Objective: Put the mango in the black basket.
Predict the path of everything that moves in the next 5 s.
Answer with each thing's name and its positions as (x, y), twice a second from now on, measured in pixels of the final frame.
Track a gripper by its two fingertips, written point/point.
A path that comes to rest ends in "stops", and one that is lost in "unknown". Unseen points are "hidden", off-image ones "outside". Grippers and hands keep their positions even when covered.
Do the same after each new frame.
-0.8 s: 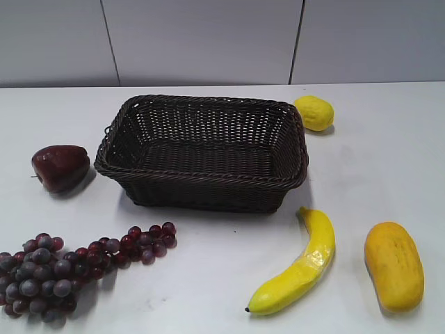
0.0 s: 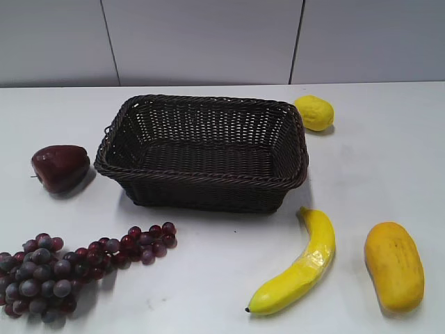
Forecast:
orange-yellow mango: (394, 266) (394, 266) (394, 266) (396, 269) (398, 239) (364, 163) (270, 92) (208, 150) (203, 152) stops
black robot gripper: outside outside (386, 280)/(444, 284) (369, 276)/(432, 278) (364, 245)/(428, 244) (331, 172)/(392, 164) (242, 105)/(292, 88) (191, 162)/(231, 146) (198, 123)/(239, 109) (279, 70)/(324, 61) outside

